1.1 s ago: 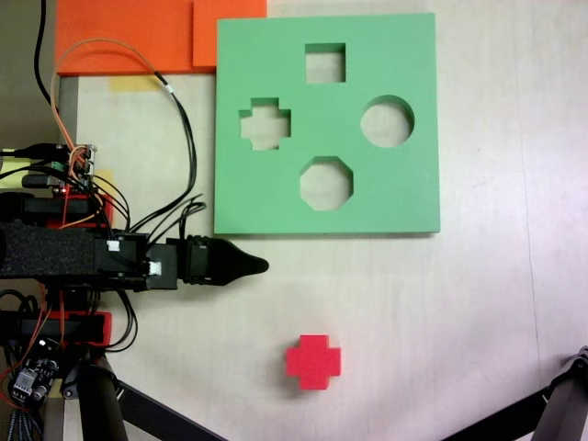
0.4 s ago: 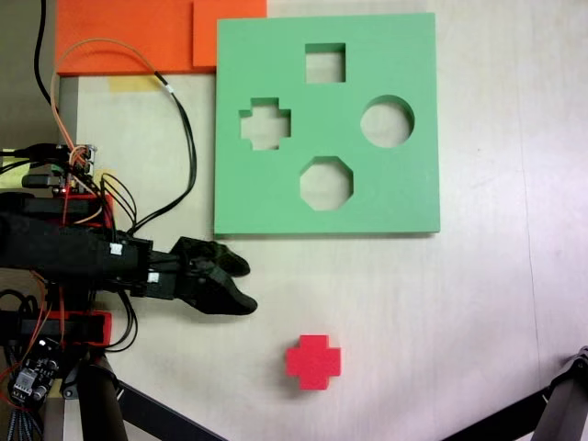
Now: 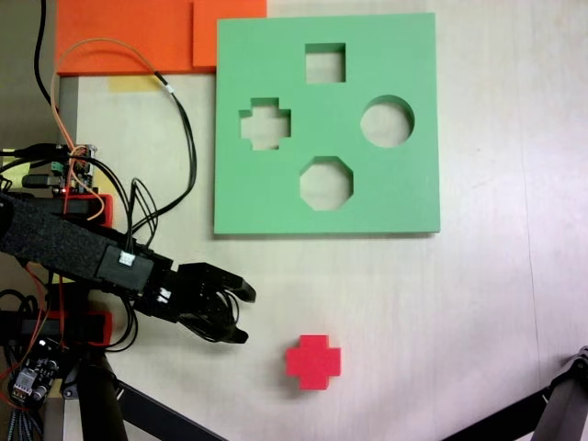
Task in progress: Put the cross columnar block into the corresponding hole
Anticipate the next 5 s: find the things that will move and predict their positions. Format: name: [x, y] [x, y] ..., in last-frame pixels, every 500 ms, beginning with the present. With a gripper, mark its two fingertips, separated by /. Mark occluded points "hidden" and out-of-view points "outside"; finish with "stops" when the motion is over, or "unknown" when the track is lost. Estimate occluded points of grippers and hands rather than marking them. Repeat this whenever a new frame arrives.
red cross-shaped block: [313, 362] [313, 362] [313, 362] [313, 362] [317, 355] [311, 350] [292, 283] [268, 172] [258, 125] [259, 119] [261, 119]
black robot gripper: [246, 338]/[254, 298] [268, 363]/[276, 311] [287, 377]/[295, 320] [306, 387]/[314, 329] [314, 383]/[321, 328] [308, 376]/[315, 325] [286, 307]/[292, 256] [261, 195]/[262, 142] [248, 149]/[250, 96] [250, 144]/[252, 90] [255, 144]/[256, 89]

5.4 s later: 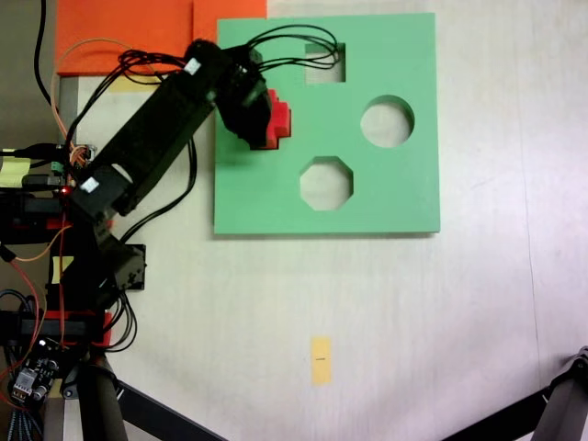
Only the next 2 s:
black robot gripper: [259, 144]/[260, 89] [265, 183]/[264, 146] [270, 221]/[269, 204] [276, 260]/[273, 261] [268, 253]/[266, 255]

